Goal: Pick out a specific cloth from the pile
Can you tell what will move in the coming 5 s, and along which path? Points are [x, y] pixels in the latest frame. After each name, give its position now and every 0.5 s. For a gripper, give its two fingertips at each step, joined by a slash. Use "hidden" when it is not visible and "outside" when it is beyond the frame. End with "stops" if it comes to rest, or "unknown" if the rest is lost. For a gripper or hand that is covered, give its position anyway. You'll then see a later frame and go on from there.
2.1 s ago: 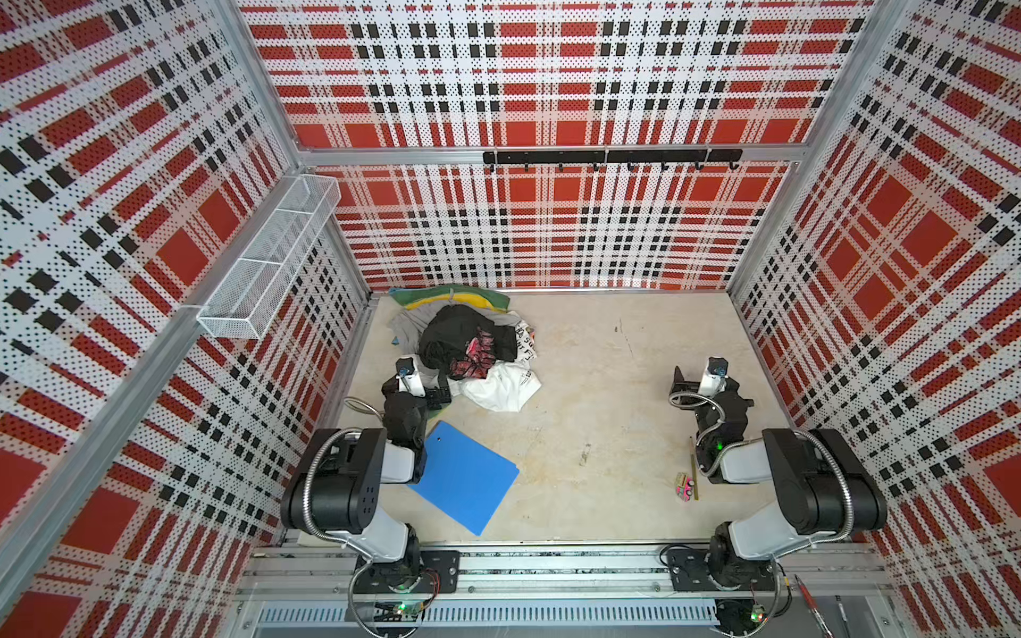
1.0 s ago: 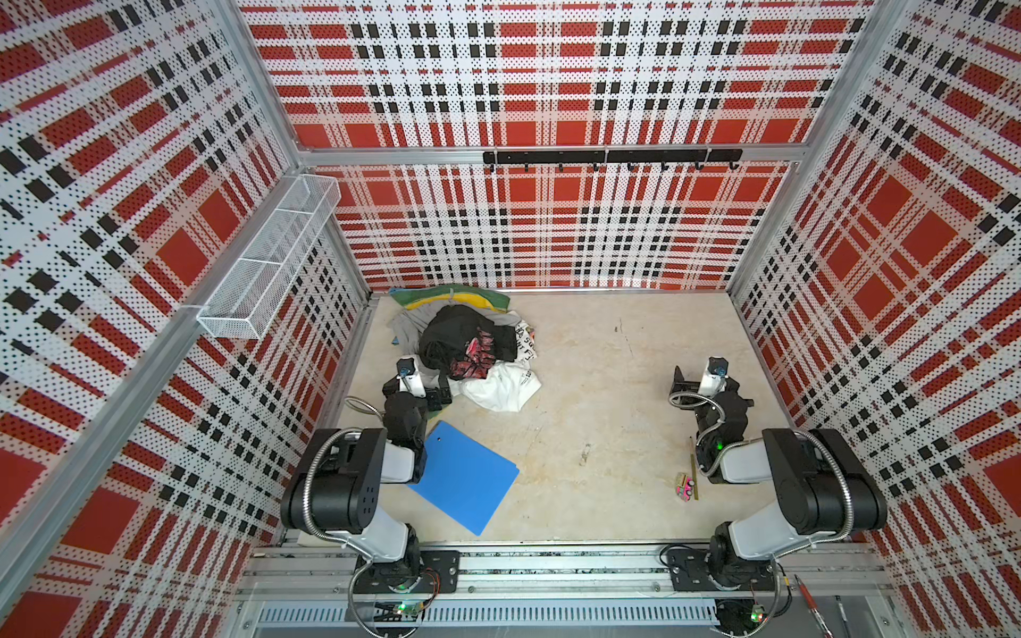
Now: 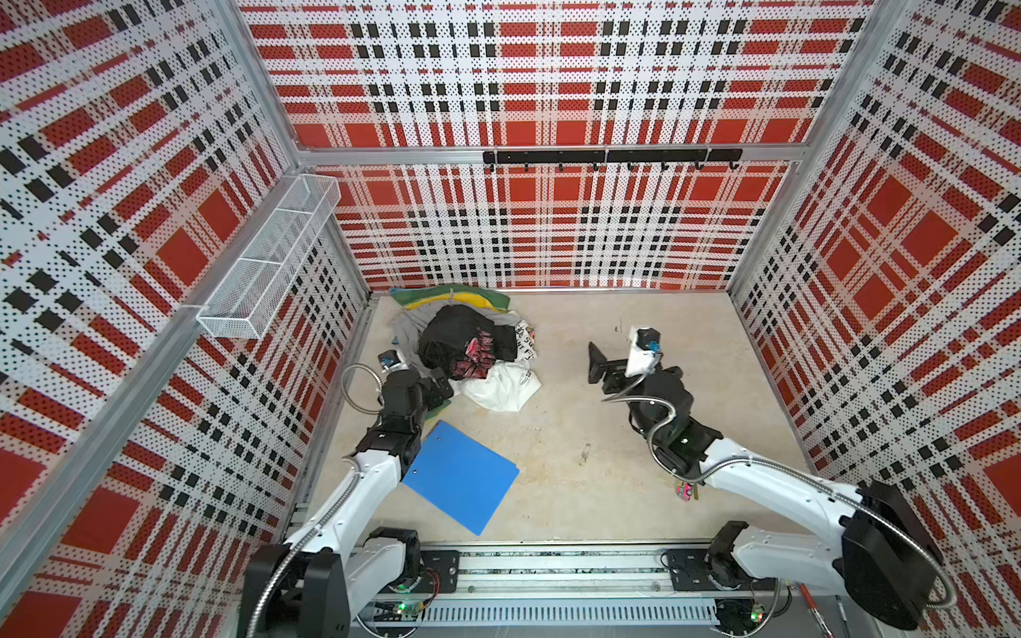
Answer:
white cloth: [496, 380] [496, 380] [496, 380] [496, 380] [496, 380] [496, 380] [496, 380] [496, 380] [496, 380] [492, 384] [480, 399]
left gripper: [405, 368]/[442, 368] [399, 399]/[423, 407] [403, 397]/[426, 403] [408, 394]/[430, 399] [408, 393]/[430, 398] [407, 393]/[429, 397] [406, 397]/[428, 402] [423, 400]/[441, 405] [420, 400]/[435, 404] [416, 393]/[424, 395] [405, 375]/[412, 377]
right gripper: [590, 343]/[635, 351] [528, 372]/[563, 365] [532, 370]/[568, 365] [537, 369]/[573, 364] [540, 368]/[577, 364] stops

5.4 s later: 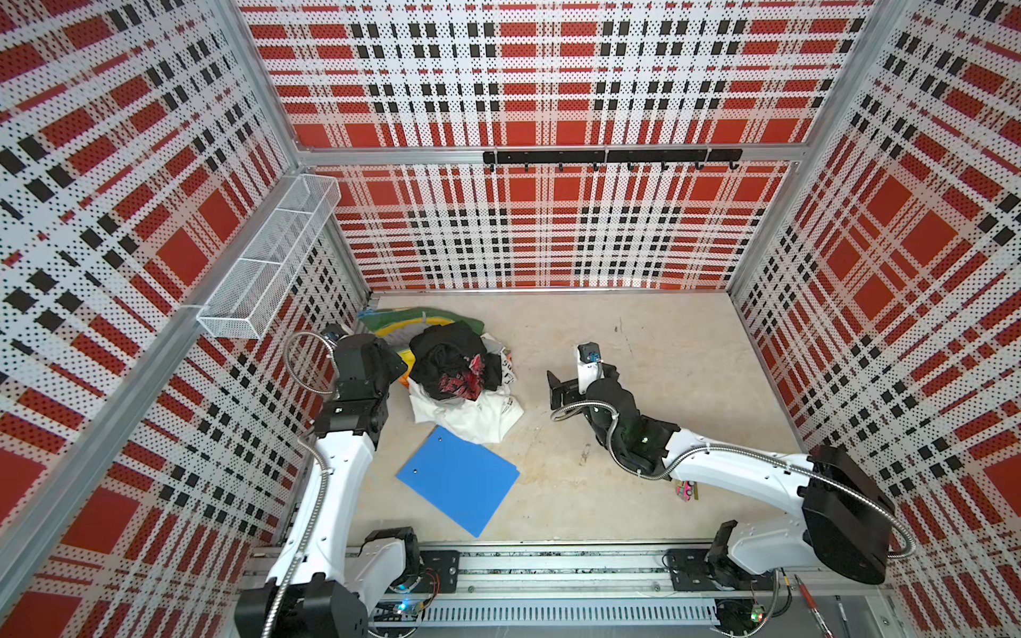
rainbow striped cloth: [415, 338] [407, 346] [410, 332] [410, 325] [416, 316] [428, 309] [423, 300] [415, 300] [411, 285] [404, 248] [415, 239]
black cloth with red print: [453, 360] [458, 354] [479, 346] [518, 345] [530, 348] [538, 341] [549, 332] stops
grey cloth: [424, 348] [429, 364] [436, 357] [449, 350] [472, 346] [482, 337] [483, 324] [478, 324] [471, 323] stops
white cloth: [471, 410] [456, 418] [455, 418] [452, 415] [451, 412] [463, 394] [480, 381] stops
left gripper: [396, 360]/[402, 364] [394, 322]/[400, 325] [400, 297]/[407, 300] [400, 288]/[407, 291] [399, 265]/[405, 268] [404, 257]/[410, 260] [396, 246]/[402, 249] [392, 210]/[397, 211] [377, 154]/[383, 154] [333, 54]/[339, 54] [353, 6]/[359, 6]
right gripper: [547, 372]/[584, 368] [549, 373]/[585, 370] [506, 399]/[530, 388] [487, 406]/[501, 394] [480, 407]/[490, 394] [490, 373]/[499, 364] [498, 357]/[507, 349] [513, 342]/[532, 334] [537, 344]/[560, 336] [550, 342]/[584, 333] [552, 354]/[587, 337]

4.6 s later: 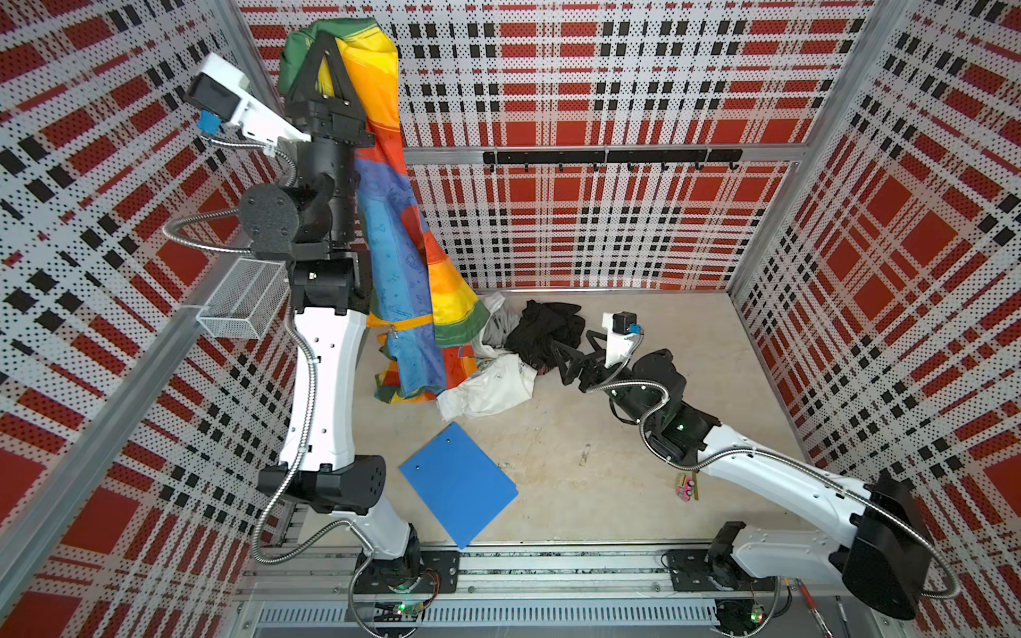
rainbow striped cloth: [402, 239] [429, 239] [488, 240] [497, 248] [505, 290] [502, 365] [521, 365] [537, 330] [591, 282] [662, 281] [675, 302]
left gripper: [322, 32]/[329, 32] [379, 14]/[385, 14] [490, 45]/[496, 46] [516, 62]/[525, 63] [494, 113]/[516, 111] [411, 217]/[445, 209] [452, 310]/[490, 312] [465, 357]/[498, 368] [470, 363]/[507, 374] [481, 374]/[516, 385] [483, 377]/[518, 388]
right gripper: [552, 341]/[589, 332] [542, 351]/[577, 333] [498, 334]/[534, 318] [484, 324]/[513, 321] [506, 317]/[517, 314] [536, 302]/[542, 299] [543, 296]/[549, 293] [559, 257]/[566, 255] [627, 192]/[634, 191] [720, 170]/[726, 169] [721, 205]/[727, 203]

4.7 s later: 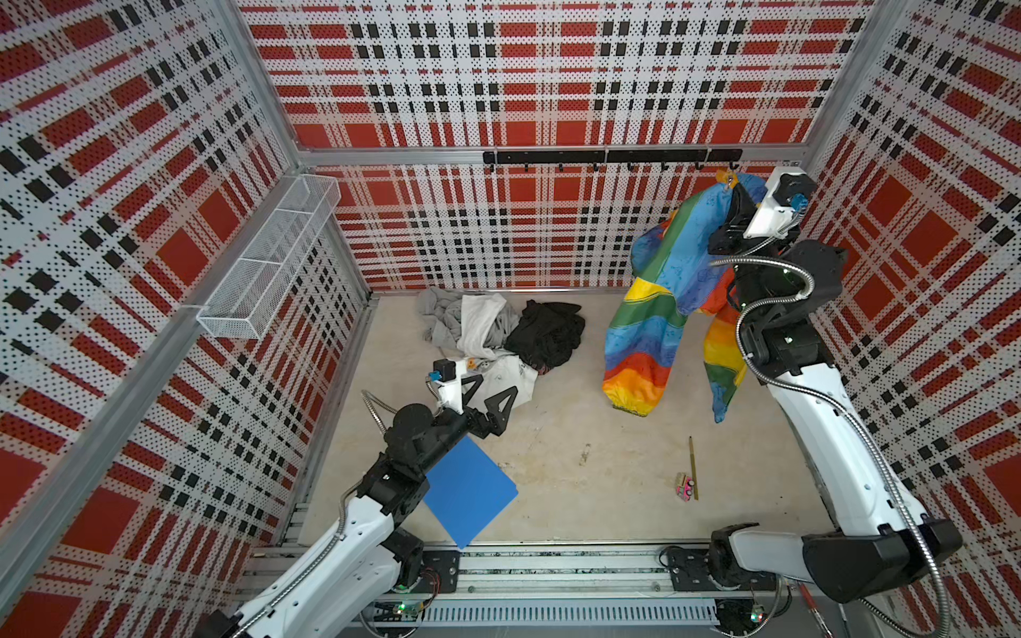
rainbow striped cloth: [678, 293] [673, 309] [666, 336] [669, 361] stops
right gripper: [734, 183]/[740, 182] [710, 224]/[716, 222] [696, 275]/[702, 273] [697, 317]/[706, 312] [676, 327]/[688, 320] [648, 337]/[662, 328] [657, 346]/[673, 334] [670, 348]/[688, 335] [660, 345]/[676, 334] [623, 347]/[637, 334] [634, 345]/[648, 332]

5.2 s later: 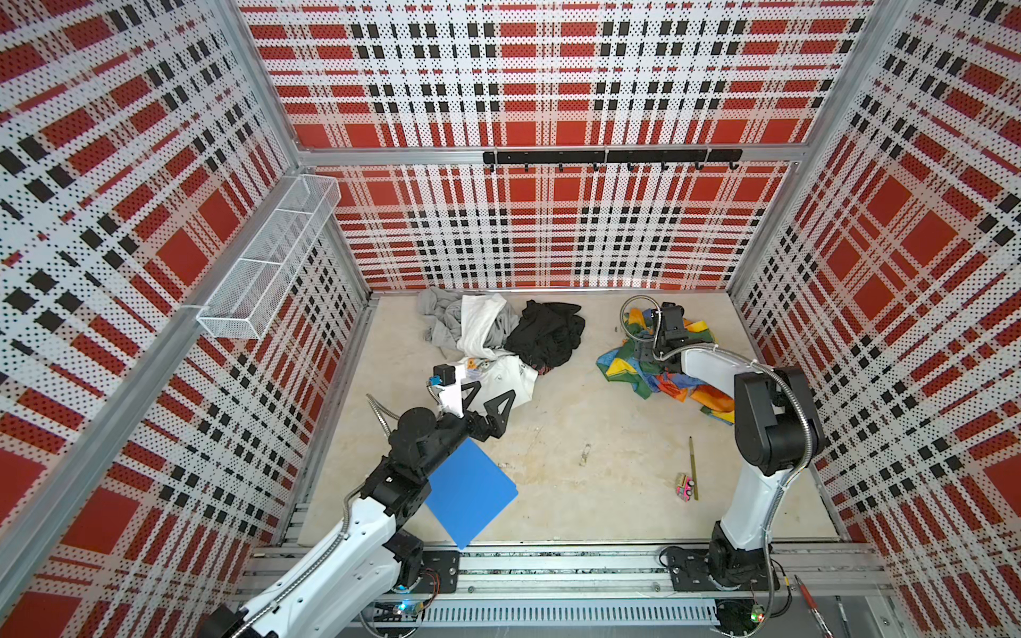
left gripper: [480, 383]/[515, 391] [480, 383]/[514, 391] [451, 375]/[491, 375] [421, 370]/[461, 367] [399, 366]/[442, 360] [400, 371]/[447, 366] stops
right gripper: [640, 343]/[654, 330] [636, 338]/[654, 325] [672, 349]/[702, 338] [686, 361]/[724, 359] [690, 364]/[736, 369] [689, 371]/[736, 378] [686, 370]/[733, 377] [683, 370]/[731, 376] [679, 371]/[728, 377] stops

